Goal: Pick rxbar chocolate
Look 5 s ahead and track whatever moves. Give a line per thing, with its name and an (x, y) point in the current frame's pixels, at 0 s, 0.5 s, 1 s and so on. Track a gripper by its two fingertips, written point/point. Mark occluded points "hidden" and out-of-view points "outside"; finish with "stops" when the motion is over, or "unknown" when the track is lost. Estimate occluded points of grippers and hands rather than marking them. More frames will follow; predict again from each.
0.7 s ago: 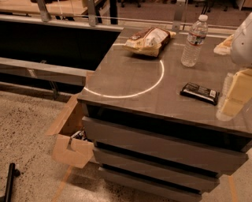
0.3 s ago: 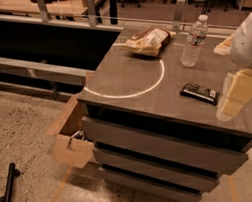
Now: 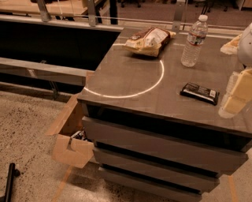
black chocolate rxbar: (200, 94) (200, 94) (200, 94) (200, 94) (200, 94) (200, 94) (200, 94) (200, 94) (204, 90) (212, 78) (214, 67)
robot gripper: (224, 115)/(222, 50) (232, 106)/(238, 52) (226, 105)/(235, 58) (214, 107)/(222, 67) (205, 109)/(215, 71) (200, 108)/(211, 76) (198, 107)/(207, 80) (197, 103)/(203, 84) (202, 95)/(206, 81) (210, 83)/(215, 69) (212, 72)/(218, 57)

